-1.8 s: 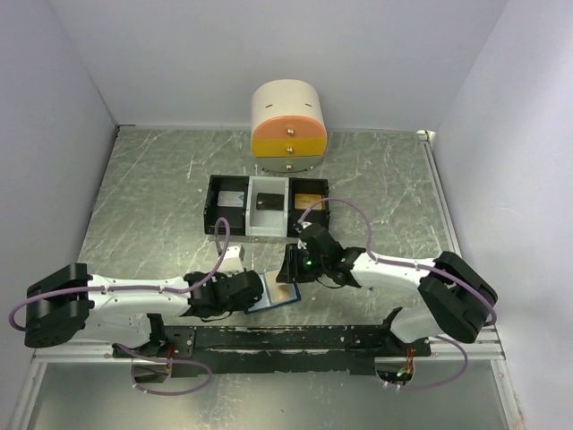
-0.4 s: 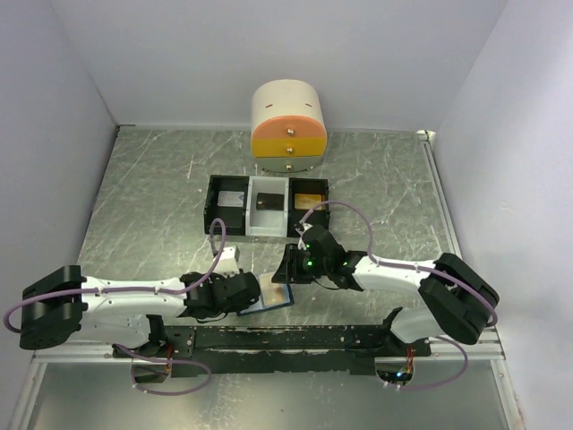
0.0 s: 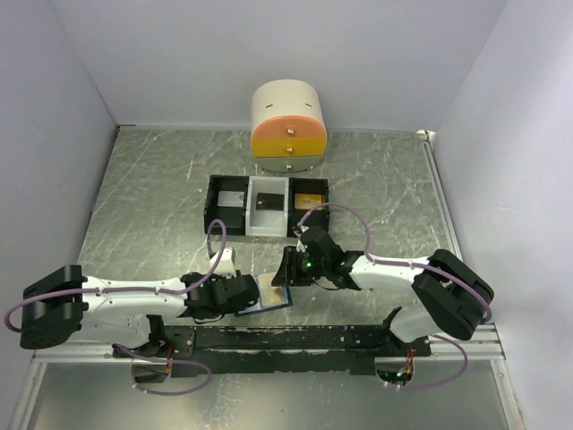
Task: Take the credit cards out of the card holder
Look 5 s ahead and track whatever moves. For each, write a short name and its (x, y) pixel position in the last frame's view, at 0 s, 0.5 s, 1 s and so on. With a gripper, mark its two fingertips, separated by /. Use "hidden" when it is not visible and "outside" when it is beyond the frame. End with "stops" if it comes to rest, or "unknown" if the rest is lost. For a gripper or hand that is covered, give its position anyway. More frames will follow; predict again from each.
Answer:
gold card with black stripe: (271, 290) (271, 290) (268, 288) (263, 287) hidden hidden hidden (252, 292) (251, 292) (251, 292) (256, 289)
robot's left gripper: (233, 301)/(244, 299) (234, 301)/(241, 300) (235, 301)/(241, 300) (235, 301)/(241, 300) (235, 301)/(241, 300) (235, 301)/(241, 300) (236, 300)/(241, 300) (236, 300)/(242, 300) (230, 301)/(236, 300) (231, 297)/(238, 295) (242, 293)/(254, 292)
robot's right gripper: (272, 283)/(281, 283) (272, 284)/(281, 284) (269, 284)/(278, 285) (267, 282)/(274, 282) (262, 284)/(274, 282) (257, 285)/(273, 282) (256, 285)/(273, 282) (261, 279)/(280, 276) (257, 276)/(265, 275) (256, 287)/(260, 285) (264, 284)/(268, 283)

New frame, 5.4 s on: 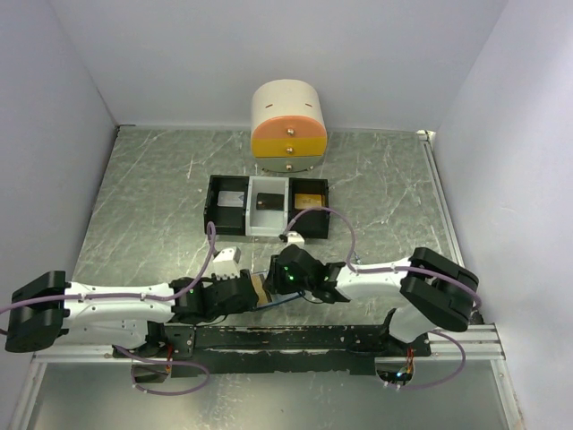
gold card with black stripe: (260, 289) (261, 290) (261, 290) (261, 291) (262, 291) (261, 291) (262, 290) (267, 289) (269, 288) stops
robot's left gripper: (242, 298)/(258, 296) (259, 290)/(274, 289) (257, 291)/(270, 289) (255, 289)/(262, 288) (257, 289)/(259, 289) (249, 292)/(252, 292) (251, 292)/(252, 292) (255, 290)/(256, 290) (255, 290)/(257, 290) (262, 283)/(267, 283) (264, 289)/(264, 289)
robot's right gripper: (264, 285)/(271, 284) (263, 285)/(271, 284) (263, 284)/(271, 284) (264, 284)/(271, 283) (266, 286)/(272, 285) (266, 286)/(271, 285) (269, 285)/(270, 285) (275, 282)/(276, 282) stops

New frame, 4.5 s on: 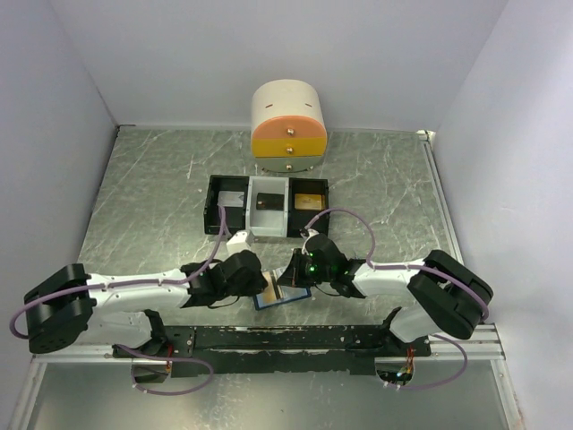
gold card with black stripe: (269, 288) (272, 286) (271, 286) (271, 286) (271, 286) (273, 284) (274, 283) (275, 282) (277, 275) (274, 268) (272, 257)
robot's left gripper: (263, 283)/(267, 283) (264, 289)/(264, 289) (261, 290)/(261, 290) (261, 290)/(261, 290) (261, 290)/(261, 290) (261, 290)/(261, 290) (261, 290)/(261, 290) (263, 290)/(263, 290) (260, 290)/(260, 290) (252, 289)/(258, 289) (225, 271)/(250, 268)
robot's right gripper: (278, 281)/(279, 281) (277, 281)/(279, 281) (275, 281)/(276, 281) (277, 280)/(279, 280) (271, 285)/(275, 285) (274, 283)/(275, 283) (275, 282)/(277, 282) (275, 282)/(277, 282) (278, 275)/(279, 275) (276, 265)/(277, 264) (276, 255)/(277, 254)

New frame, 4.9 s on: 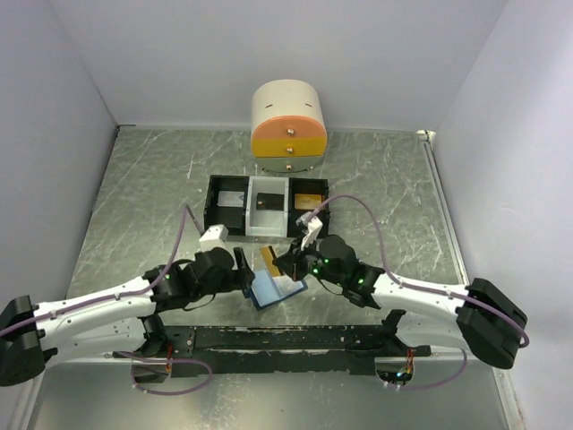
gold card with black stripe: (270, 262) (286, 228) (299, 203) (304, 201) (306, 203) hidden hidden hidden hidden hidden hidden
robot's left gripper: (229, 277)/(253, 274) (208, 258)/(235, 253) (196, 256)/(224, 250) (196, 253)/(223, 245) (194, 257)/(220, 248) (194, 259)/(220, 251) stops
robot's right gripper: (273, 261)/(274, 260) (293, 221)/(294, 220) (302, 200)/(303, 199) (306, 199)/(306, 198) (306, 197)/(306, 195) (306, 195)/(306, 194) (305, 194)/(306, 193) (306, 198)/(307, 195) (307, 203)/(308, 196) stops

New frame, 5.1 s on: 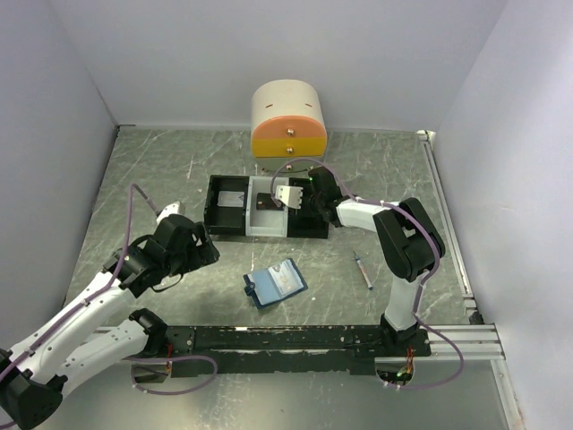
robot's left gripper: (191, 262)/(218, 253) (191, 263)/(217, 254) (192, 264)/(218, 255) (199, 261)/(225, 253) (229, 252)/(248, 247) (263, 266)/(280, 266) (272, 281)/(288, 280) (268, 289)/(283, 286) (264, 289)/(275, 286) stops
robot's right gripper: (306, 206)/(308, 193) (306, 208)/(309, 188) (304, 211)/(308, 190) (302, 191)/(318, 169) (303, 182)/(330, 178) (290, 234)/(306, 235) (287, 259)/(297, 260) (288, 269)/(295, 270) (291, 274)/(294, 275) (293, 285)/(298, 286) (287, 278)/(290, 279)

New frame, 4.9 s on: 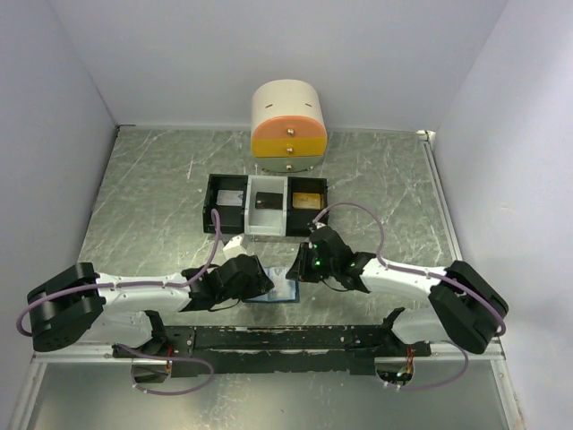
robot's left gripper: (261, 287)/(273, 284) (261, 287)/(272, 285) (264, 289)/(272, 287) (267, 288)/(268, 288) (265, 288)/(265, 288) (266, 287)/(266, 287) (263, 288)/(264, 288) (264, 288)/(264, 288) (260, 287)/(261, 287) stops
robot's right gripper: (287, 276)/(290, 277) (286, 280)/(289, 281) (285, 280)/(288, 280) (284, 280)/(287, 280) (285, 279)/(289, 280) (278, 279)/(282, 279) (280, 277)/(284, 278) (279, 277)/(283, 277) (279, 277)/(283, 277) (279, 275)/(283, 275) (273, 279)/(278, 279)

